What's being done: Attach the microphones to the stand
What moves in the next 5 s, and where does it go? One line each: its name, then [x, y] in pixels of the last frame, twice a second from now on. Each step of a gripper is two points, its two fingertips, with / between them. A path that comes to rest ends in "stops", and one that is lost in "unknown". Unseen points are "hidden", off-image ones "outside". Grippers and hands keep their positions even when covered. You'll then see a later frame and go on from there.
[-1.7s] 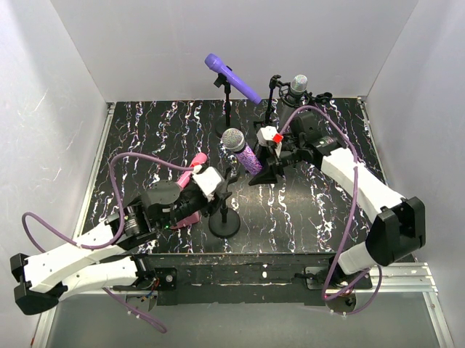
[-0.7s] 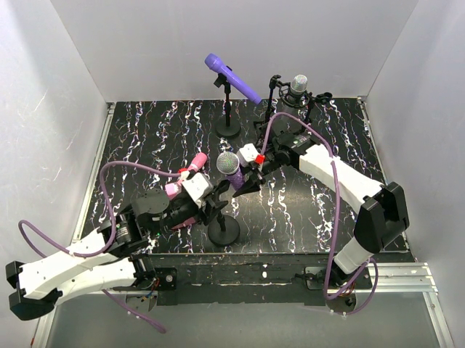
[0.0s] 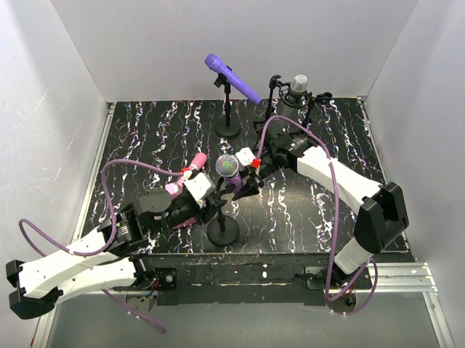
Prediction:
glittery purple microphone: [230, 173] [225, 176] [221, 178] [220, 179] [227, 180] [228, 183] [230, 183] [231, 180] [235, 160] [238, 121] [239, 107]
black round-base microphone stand: [222, 214] [222, 214] [222, 215] [222, 215] [223, 218] [223, 220] [223, 220] [223, 219] [225, 200] [228, 157] [229, 142]
left gripper: [222, 194]/[227, 202] [221, 193]/[225, 201] [220, 193]/[225, 201] [220, 193]/[225, 200] [217, 192]/[227, 203] [211, 191]/[225, 209] [198, 191]/[216, 222] [197, 192]/[215, 222] [196, 193]/[213, 223] [192, 192]/[209, 223] [191, 192]/[208, 221]
right gripper: [232, 199]/[234, 183] [230, 202]/[231, 185] [228, 204]/[229, 187] [227, 207]/[227, 189] [230, 207]/[231, 188] [236, 206]/[234, 183] [241, 206]/[236, 180] [234, 199]/[232, 180] [230, 174]/[232, 161] [231, 131]/[235, 120] [231, 116]/[236, 106]

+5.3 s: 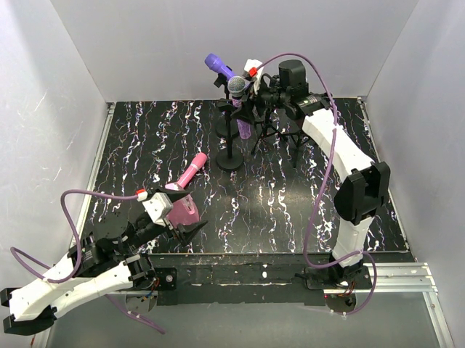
left gripper: [191, 192]/[208, 221] [190, 188]/[208, 212] [189, 185]/[207, 203] [185, 178]/[204, 190] [163, 151]/[181, 154] [153, 150]/[171, 150] [150, 154]/[168, 154] [146, 158]/[165, 158] stops
right gripper: [231, 116]/[236, 105] [258, 128]/[265, 117] [284, 139]/[294, 129] [308, 149]/[320, 139] [310, 150]/[321, 141] [310, 153]/[321, 145] [309, 158]/[320, 151] [308, 162]/[319, 156] [311, 157]/[321, 151] [319, 135]/[328, 131] [325, 126]/[332, 123]

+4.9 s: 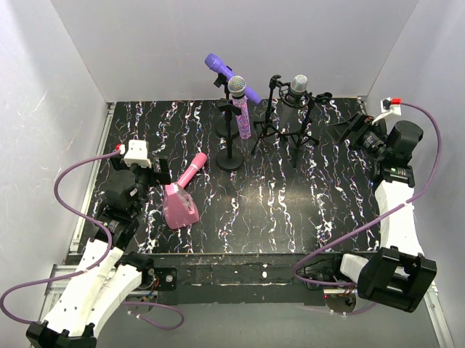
black tripod microphone stand: [304, 126] [304, 126] [304, 126] [304, 126] [306, 126] [307, 133] [305, 150] [281, 173] [275, 178] [276, 177] [278, 175]
right gripper: [325, 127]/[332, 124] [326, 116]/[332, 113] [329, 107]/[328, 99] [324, 108]/[319, 92] [322, 100]/[321, 89] [323, 104]/[322, 96] [321, 120]/[321, 112] [291, 139]/[290, 132] [284, 143]/[281, 137] [287, 144]/[285, 135] [294, 148]/[290, 133]

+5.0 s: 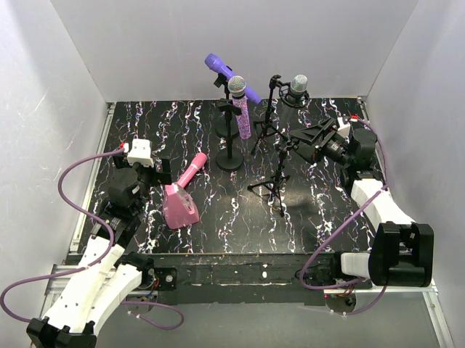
left gripper: [147, 159]/[166, 159] [147, 159]/[166, 159] [147, 159]/[166, 159] [148, 159]/[166, 159] [149, 159]/[168, 159] [162, 137]/[177, 144] [182, 149]/[194, 155] [189, 163]/[200, 168] [190, 168]/[201, 174] [187, 168]/[198, 173] [182, 161]/[193, 167]
right gripper: [293, 148]/[289, 133] [306, 149]/[302, 132] [308, 148]/[304, 140] [315, 156]/[316, 151] [313, 164]/[317, 160] [309, 179]/[316, 174] [309, 182]/[317, 178] stops

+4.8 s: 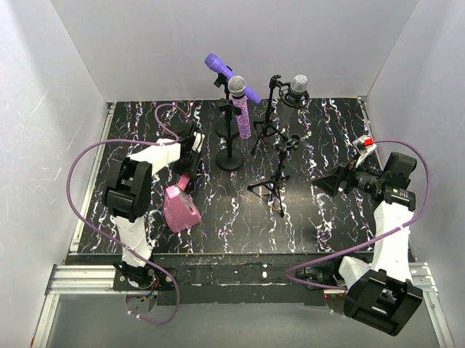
pink microphone: [189, 170] [181, 159] [174, 147] [184, 151] [218, 165] [267, 151] [292, 140] [303, 135] [302, 133] [301, 126] [300, 120]
left gripper: [185, 167]/[196, 172] [177, 154]/[189, 159] [170, 141]/[182, 146] [182, 148]/[194, 154] [218, 163]/[228, 171] [270, 152]/[278, 158] [296, 140]/[303, 146] [307, 134]/[314, 140] [307, 133]/[314, 137] [303, 123]/[309, 129] [303, 119]/[310, 126]
right gripper: [312, 183]/[318, 177] [312, 183]/[320, 175] [312, 183]/[322, 173] [311, 185]/[324, 171] [315, 180]/[330, 159] [304, 188]/[310, 163] [294, 179]/[302, 154] [290, 168]/[301, 144] [290, 163]/[299, 145] [289, 154]/[299, 140] [288, 147]/[299, 134]

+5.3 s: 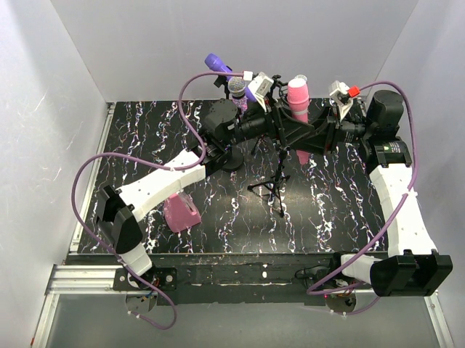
pink microphone: [300, 119] [299, 115] [299, 98] [301, 93] [300, 98] [299, 101] [299, 104] [299, 106] [302, 106] [305, 106] [307, 106]
left gripper: [307, 123]/[315, 130] [304, 117]/[311, 123] [306, 102]/[312, 107] [307, 96]/[313, 101] [305, 101]/[311, 106] [304, 104]/[310, 109] [304, 108]/[310, 113] [304, 111]/[310, 116] [305, 111]/[311, 117] stops
right gripper: [289, 146]/[299, 132] [288, 148]/[303, 129] [302, 162]/[311, 147] [308, 171]/[316, 159] [310, 170]/[316, 159] [306, 167]/[313, 156] [299, 158]/[304, 150] [291, 149]/[296, 143] [293, 150]/[299, 145] [296, 153]/[304, 149] [299, 155]/[307, 152]

